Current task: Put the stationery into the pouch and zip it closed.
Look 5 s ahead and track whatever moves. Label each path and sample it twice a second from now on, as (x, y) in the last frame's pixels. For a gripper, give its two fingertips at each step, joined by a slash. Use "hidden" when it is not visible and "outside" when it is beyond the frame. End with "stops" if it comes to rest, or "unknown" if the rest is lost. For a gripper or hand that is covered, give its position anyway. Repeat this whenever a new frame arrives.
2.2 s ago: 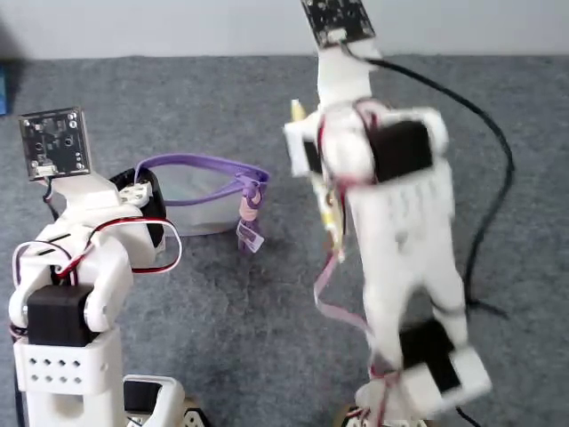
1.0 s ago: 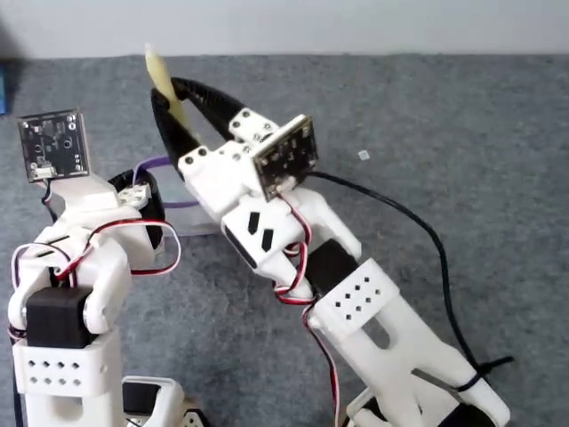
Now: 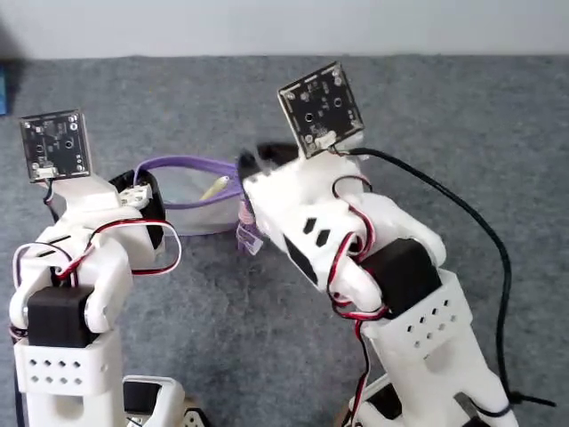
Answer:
yellow pen: (200, 200) (200, 200) (200, 199) (200, 199) (200, 198) (208, 201) (215, 200) (212, 200) stops
left gripper: (134, 170)/(145, 170) (134, 170)/(145, 170) (134, 170)/(145, 170) (134, 170)/(145, 170) (134, 170)/(145, 170) (139, 170)/(148, 170) (146, 170)/(156, 170) (142, 169)/(152, 170) stops
right gripper: (243, 152)/(259, 146) (250, 219)/(286, 197) (242, 211)/(277, 195) (234, 204)/(268, 192) (234, 198)/(264, 190) (271, 200)/(289, 193) (259, 210)/(279, 201) (261, 220)/(281, 212) (264, 221)/(284, 212) (262, 215)/(284, 204) (259, 209)/(280, 200)

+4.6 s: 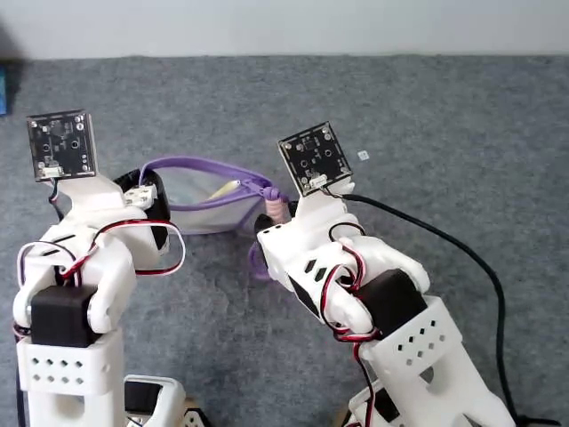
translucent pouch with purple zipper: (204, 196) (204, 196) (206, 199) (220, 228) (232, 217) (244, 212) (244, 223) (249, 219) (244, 225) (241, 233) (244, 241)
yellow pen: (210, 200) (210, 200) (212, 202) (232, 216) (244, 216) (254, 226) (250, 230) (251, 222) hidden hidden (251, 274)
left gripper: (140, 169)/(149, 170) (140, 169)/(149, 170) (143, 172)/(157, 173) (166, 193)/(217, 195) (119, 187)/(188, 183) (140, 195)/(192, 188) (188, 208)/(219, 209) (164, 216)/(194, 215) (195, 228)/(222, 232) (209, 232)/(235, 239) (171, 216)/(199, 220)
right gripper: (261, 214)/(284, 203) (259, 208)/(278, 199) (255, 202)/(275, 195) (268, 185)/(287, 177) (259, 157)/(279, 147) (242, 142)/(262, 127) (245, 168)/(264, 152) (254, 200)/(273, 185) (246, 207)/(266, 190) (238, 218)/(258, 201) (233, 233)/(255, 217)

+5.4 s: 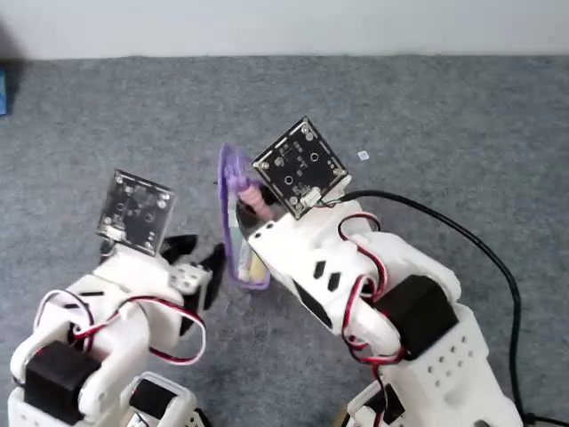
translucent pouch with purple zipper: (247, 220) (238, 238) (239, 250) (242, 261) (244, 271) (260, 249) (281, 191) (278, 234) (261, 261) (266, 255) (271, 250)
yellow pen: (256, 249) hidden hidden hidden hidden hidden hidden (274, 225) (259, 254) (267, 250) (275, 246)
orange and black marker: hidden hidden hidden hidden hidden hidden hidden hidden (251, 240) (259, 235) (266, 231)
left gripper: (196, 237)/(222, 244) (225, 224)/(247, 235) (200, 210)/(225, 220) (161, 196)/(191, 203) (122, 182)/(157, 186) (186, 206)/(213, 214) (178, 230)/(205, 239) (148, 245)/(182, 254) (151, 255)/(195, 277) (165, 249)/(207, 280) (178, 242)/(219, 284)
right gripper: (238, 201)/(260, 186) (227, 190)/(248, 176) (232, 217)/(252, 202) (240, 253)/(260, 238) (248, 290)/(268, 273) (254, 268)/(274, 252) (280, 208)/(292, 195) (265, 256)/(264, 238) (259, 306)/(253, 286) (265, 301)/(259, 282) (270, 296)/(266, 278)

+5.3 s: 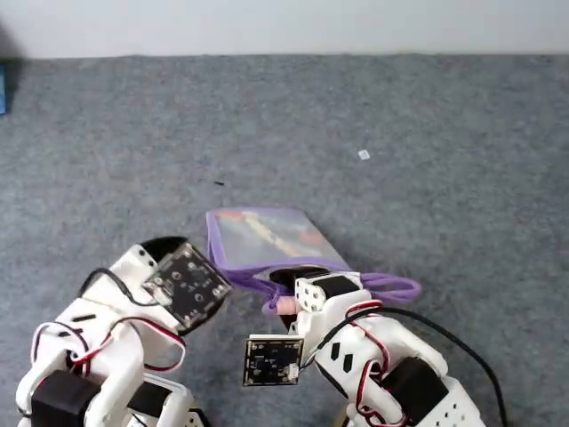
translucent pouch with purple zipper: (274, 247) (274, 247) (276, 238) (281, 230) (292, 218) (296, 220) (297, 220) (296, 220) (291, 223) (293, 219) (276, 193)
yellow pen: (280, 244) (280, 244) (283, 234) (284, 224) (299, 209) (306, 214) (307, 216) (306, 217) (301, 220) (300, 215) (282, 185)
orange and black marker: (270, 228) (270, 228) (274, 219) (276, 214) (277, 200) (281, 199) (282, 199) (283, 199) (283, 203) (284, 201) (278, 191)
left gripper: (187, 238)/(227, 286) (218, 246)/(242, 285) (229, 237)/(245, 263) (231, 231)/(244, 258) (243, 248)/(273, 275) (217, 224)/(253, 249) (218, 213)/(252, 240) (228, 212)/(260, 244) (244, 224)/(267, 259) (266, 231)/(276, 254) (248, 205)/(261, 220)
right gripper: (274, 294)/(269, 275) (274, 294)/(269, 275) (275, 283)/(271, 261) (278, 261)/(285, 238) (293, 250)/(301, 229) (290, 254)/(293, 233) (290, 257)/(291, 235) (288, 261)/(288, 239) (281, 271)/(279, 249) (288, 264)/(289, 242) (297, 232)/(313, 205)

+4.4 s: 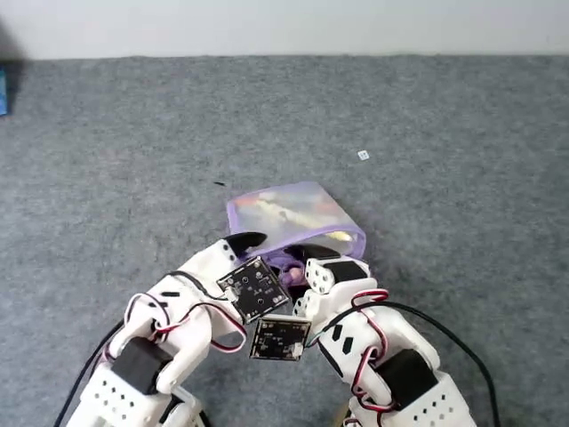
translucent pouch with purple zipper: (294, 222) (283, 201) (258, 168) (259, 173) (258, 177) (258, 180) (266, 185) (269, 186) (273, 187) (278, 188) (283, 189)
yellow pen: (301, 220) (289, 193) (259, 162) (261, 168) (261, 171) (261, 173) (271, 179) (273, 181) (276, 181) (279, 182) (283, 183)
orange and black marker: (286, 205) (278, 191) hidden (249, 180) (249, 183) (249, 186) (257, 189) (259, 190) (261, 192) (264, 193) (267, 195)
left gripper: (267, 236)/(276, 260) (256, 210)/(268, 228) (225, 191)/(240, 197) (227, 192)/(241, 198) (226, 195)/(240, 202) (226, 197)/(239, 205) (235, 206)/(247, 212) (237, 208)/(249, 214) (241, 210)/(252, 216) (245, 212)/(256, 218) (249, 213)/(260, 221)
right gripper: (286, 271)/(284, 249) (294, 237)/(308, 212) (303, 216)/(323, 187) (300, 220)/(311, 201) (300, 236)/(322, 206) (291, 254)/(318, 215) (265, 262)/(286, 230) (251, 251)/(267, 228) (268, 236)/(283, 215) (291, 221)/(306, 200) (315, 206)/(330, 185)

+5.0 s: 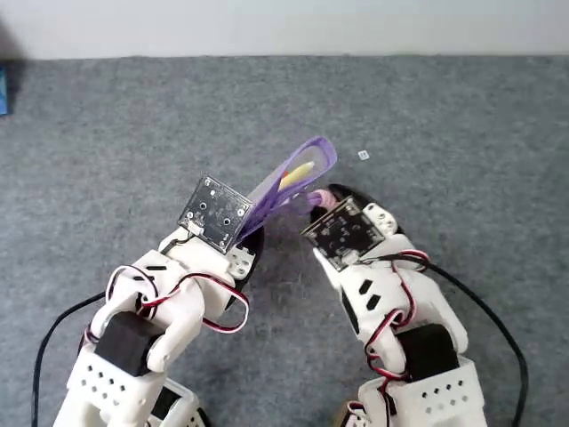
translucent pouch with purple zipper: (283, 189) (286, 185) (310, 201) (333, 217) (306, 233) (285, 253) (283, 257) stops
yellow pen: (283, 183) (289, 181) (314, 191) (339, 200) (311, 218) (289, 240) (285, 244) stops
orange and black marker: (267, 195) hidden hidden (302, 228) (273, 236) (252, 249) stops
green and white glue stick: hidden hidden hidden (284, 226) (252, 231) (229, 240) stops
pale green eraser: hidden hidden hidden (300, 258) (268, 267) (245, 274) stops
left gripper: (249, 213)/(260, 221) (249, 213)/(260, 220) (241, 213)/(254, 221) (233, 214)/(248, 221) (207, 225)/(235, 235) (166, 242)/(196, 247) (156, 251)/(175, 253) (157, 259)/(165, 258) (171, 269)/(180, 270) (173, 278)/(182, 279) (174, 280)/(183, 281)
right gripper: (315, 206)/(330, 185) (348, 179)/(365, 157) (385, 171)/(404, 154) (423, 163)/(443, 151) (388, 188)/(408, 177) (353, 213)/(392, 202) (367, 234)/(405, 226) (388, 256)/(417, 253) (397, 289)/(413, 286) (401, 300)/(412, 298) (401, 300)/(412, 298)

